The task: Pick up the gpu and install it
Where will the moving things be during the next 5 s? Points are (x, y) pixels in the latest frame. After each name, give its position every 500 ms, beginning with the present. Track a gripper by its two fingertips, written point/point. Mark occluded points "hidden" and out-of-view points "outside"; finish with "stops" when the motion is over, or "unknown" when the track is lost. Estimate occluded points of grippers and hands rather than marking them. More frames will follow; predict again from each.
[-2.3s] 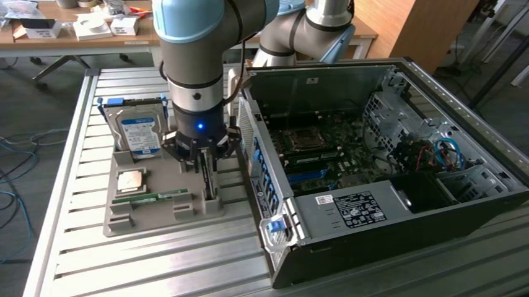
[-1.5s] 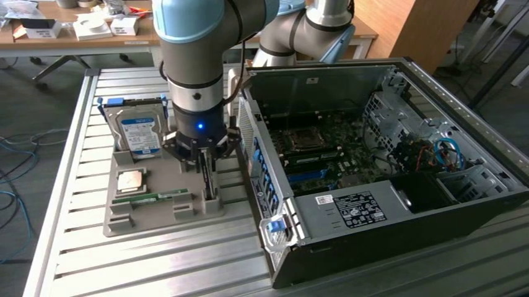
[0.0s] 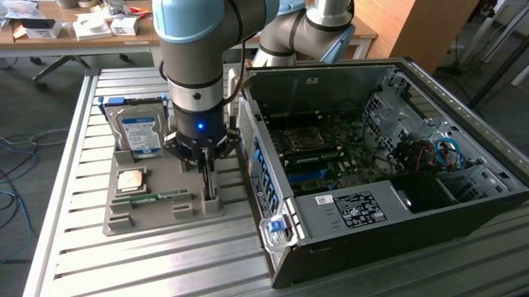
slim black graphics card: (207, 169) (207, 169) (206, 168) (206, 166) (205, 162) (205, 158) (204, 154) (204, 149) (203, 144) (203, 137) (203, 130)
gripper: (212, 168)/(204, 169) (212, 168)/(204, 169) (212, 166)/(204, 167) (212, 163)/(203, 164) (212, 159)/(203, 160) (211, 155)/(202, 156) (211, 150)/(202, 151) (211, 145)/(201, 145) (210, 139)/(200, 140) (210, 132)/(200, 133) (209, 125)/(199, 126)

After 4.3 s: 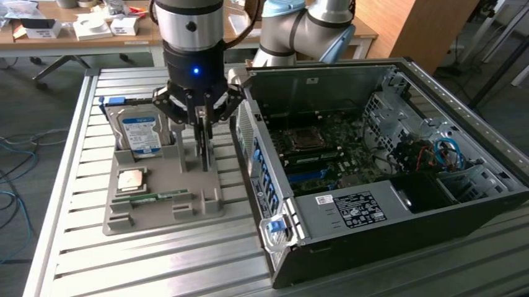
slim black graphics card: (203, 139) (203, 132) (202, 124) (202, 116) (201, 106) (201, 97) (200, 92) (200, 89) stops
gripper: (210, 135)/(200, 136) (209, 128)/(199, 129) (209, 121)/(198, 121) (208, 113)/(198, 113) (208, 105)/(197, 105) (207, 97)/(196, 98) (207, 92)/(195, 93) stops

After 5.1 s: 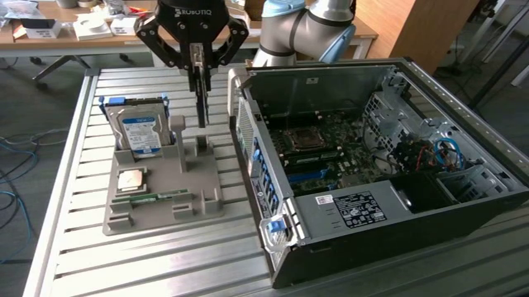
slim black graphics card: (200, 87) (204, 87) (208, 87) (212, 87) (218, 87) (224, 86) (231, 86) (238, 86) (245, 86) (252, 85) (259, 85)
gripper: (207, 90)/(196, 90) (209, 89)/(198, 90) (213, 89)/(201, 90) (218, 88)/(206, 89) (223, 88)/(212, 88) (229, 87)/(218, 88) (235, 86)/(224, 87) (241, 86)/(231, 86) (248, 85)/(237, 85) (255, 84)/(244, 85) (262, 83)/(251, 84)

